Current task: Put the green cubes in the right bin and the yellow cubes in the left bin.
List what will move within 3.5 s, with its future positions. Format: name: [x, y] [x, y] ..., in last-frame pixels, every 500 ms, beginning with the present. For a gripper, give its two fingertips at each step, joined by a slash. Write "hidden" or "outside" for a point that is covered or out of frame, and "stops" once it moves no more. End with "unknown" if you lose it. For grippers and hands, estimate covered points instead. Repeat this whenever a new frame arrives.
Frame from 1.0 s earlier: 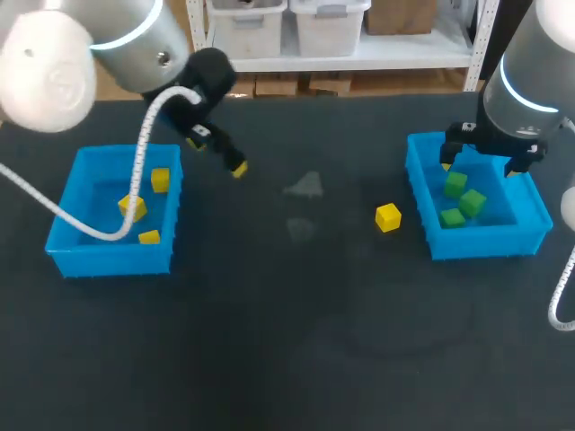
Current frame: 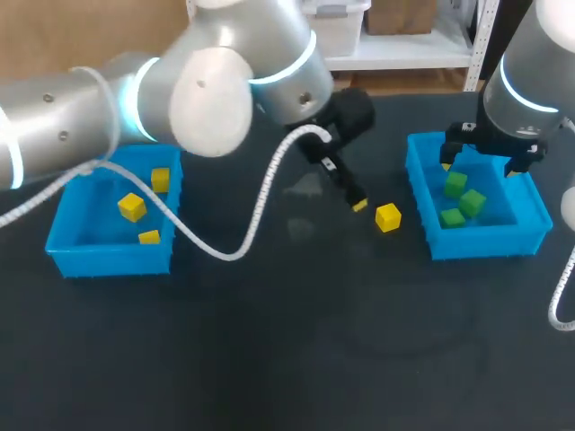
yellow cube: [388, 217] [388, 217] [388, 217] [388, 217] [345, 178] [277, 143] [181, 138] [134, 157]
robot's left gripper: [331, 173]/[355, 205] [360, 189]/[384, 221] [369, 203]/[393, 235] [378, 214]/[391, 232] [362, 189]/[371, 200] [272, 141]/[285, 150] [164, 133]/[180, 139] [116, 180]/[133, 184]

